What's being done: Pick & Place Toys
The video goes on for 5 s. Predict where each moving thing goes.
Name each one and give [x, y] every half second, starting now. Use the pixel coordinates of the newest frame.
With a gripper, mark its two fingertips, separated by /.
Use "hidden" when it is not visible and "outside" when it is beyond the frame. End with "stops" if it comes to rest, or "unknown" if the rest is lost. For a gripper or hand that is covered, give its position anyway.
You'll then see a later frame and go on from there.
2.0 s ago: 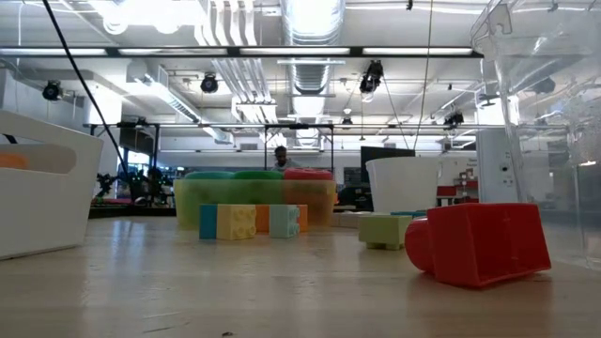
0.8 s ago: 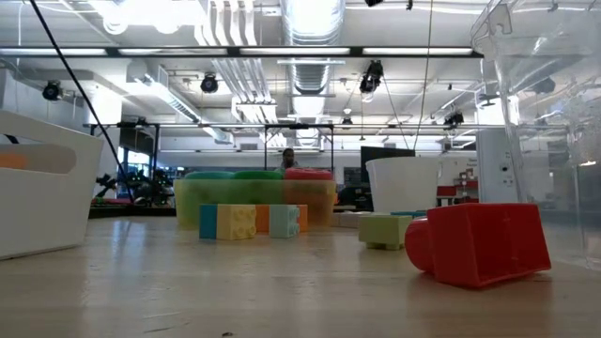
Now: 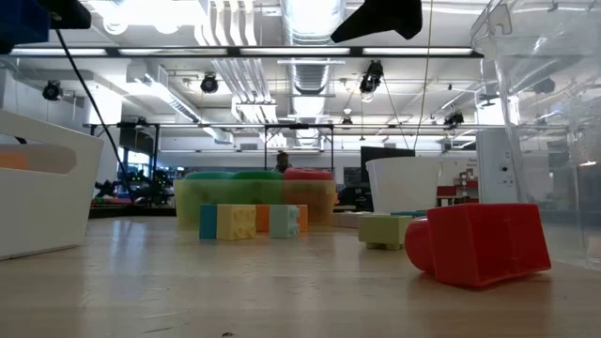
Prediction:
white plastic basket: [42, 185] [42, 185] [42, 185] [42, 185] [42, 185] [37, 186] [22, 189] stops
robot's left gripper: outside outside outside outside outside outside outside outside [15, 83]/outside [187, 127]/[165, 99] [190, 187]/[230, 166]
robot's right gripper: outside/[334, 38] outside/[339, 41] [323, 2]/[344, 51] [326, 11]/[347, 59] [324, 8]/[345, 57] [323, 8]/[345, 56] [323, 8]/[345, 56] [323, 7]/[344, 56] [323, 7]/[345, 56] [346, 13]/[364, 59] [382, 71]/[406, 92]

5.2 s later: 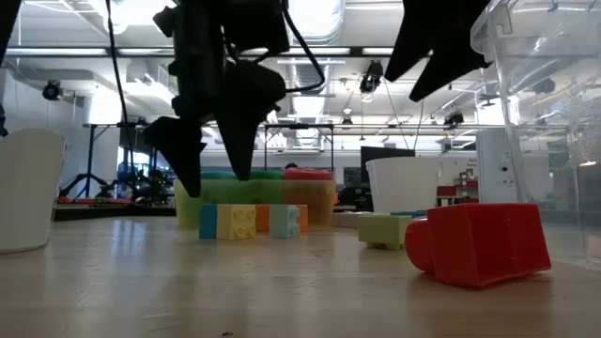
teal toy brick: [215, 222] [215, 222] [213, 221] [201, 221] [198, 221] [201, 201] [197, 113] [166, 35] hidden hidden hidden
yellow toy brick: [236, 222] [236, 222] [236, 222] [238, 222] [239, 222] [248, 221] [270, 224] [278, 227] stops
robot's left gripper: [195, 196]/[240, 179] [183, 203]/[246, 195] [166, 214]/[234, 209] [172, 235]/[220, 235] [195, 234]/[207, 234] [210, 224]/[221, 222] [198, 125]/[206, 121] [171, 48]/[178, 42] outside outside outside
robot's right gripper: [387, 81]/[411, 100] [397, 104]/[421, 116] [400, 110]/[422, 120] [396, 107]/[419, 119] [394, 105]/[416, 118] [395, 105]/[416, 117] [395, 105]/[416, 117] [397, 104]/[417, 117] [395, 102]/[415, 116] stops

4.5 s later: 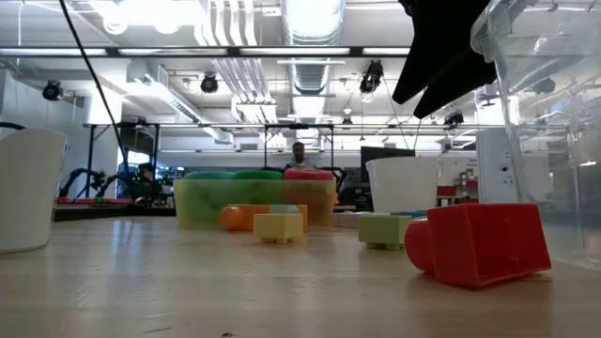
robot's left gripper: outside outside outside outside outside outside outside [23, 200]/outside [38, 166]/outside [75, 83]/outside [221, 102]/[200, 93]
robot's right gripper: [395, 102]/[415, 116] [393, 100]/[414, 115] [389, 97]/[411, 114] [387, 95]/[409, 113] [386, 94]/[407, 112] [387, 95]/[407, 111] [386, 94]/[407, 111] [386, 95]/[407, 111] [386, 95]/[406, 111] [386, 94]/[406, 111] [393, 84]/[408, 102]

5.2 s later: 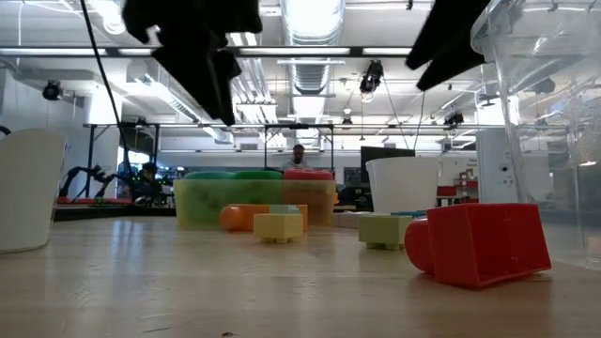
orange curved toy block: [265, 218] [264, 218] [263, 218] [252, 216] [237, 215] [231, 216] [227, 214] [206, 187] [145, 91] hidden hidden
robot's left gripper: [232, 124]/[218, 116] [276, 141]/[255, 149] [281, 197]/[261, 208] [276, 210]/[253, 217] [267, 226]/[242, 234] [245, 228]/[223, 236] [229, 231]/[221, 234] [211, 205]/[203, 206] [161, 122]/[144, 117] [24, 26]/[8, 9] outside
robot's right gripper: [409, 67]/[420, 88] [458, 60]/[470, 95] [460, 60]/[471, 96] [459, 59]/[471, 95] [456, 56]/[467, 93] [456, 55]/[467, 92] [455, 54]/[466, 92] [449, 51]/[461, 89] [431, 45]/[447, 85] [391, 38]/[410, 77] [368, 27]/[388, 58]

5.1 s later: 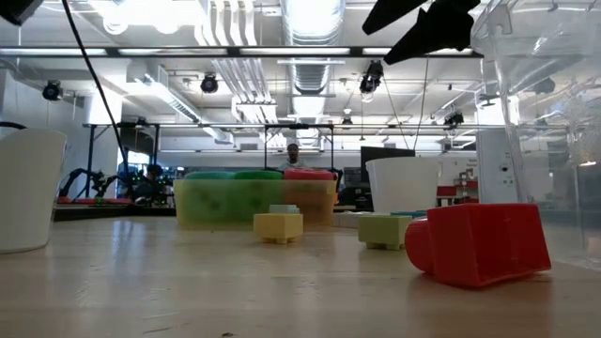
robot's left gripper: outside outside outside outside outside outside outside outside/[0, 71] [87, 94]/[91, 82] [83, 98]/[80, 88] [78, 101]/[67, 93]
robot's right gripper: [366, 32]/[386, 61] [370, 44]/[388, 70] [370, 45]/[388, 71] [370, 45]/[388, 71] [370, 45]/[388, 71] [370, 44]/[388, 71] [370, 44]/[388, 71] [371, 43]/[391, 74] [355, 72]/[386, 96] [347, 139]/[380, 146] [358, 182]/[388, 184]

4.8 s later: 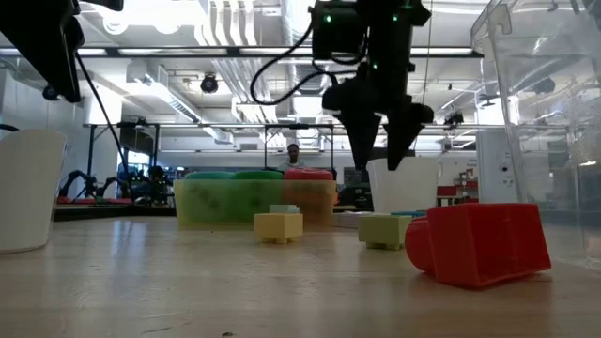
flat beige block: [366, 220] [366, 220] [366, 220] [366, 220] [366, 220] [364, 221] [364, 221] [372, 175] [401, 91] [414, 6] hidden
robot's right gripper: [360, 167]/[390, 168] [360, 202]/[389, 203] [356, 209]/[385, 211] [358, 217]/[390, 220] [366, 229]/[397, 227] [365, 228]/[388, 221] [364, 223]/[388, 217] [369, 176]/[392, 177] [401, 85]/[422, 96] outside/[441, 12] outside

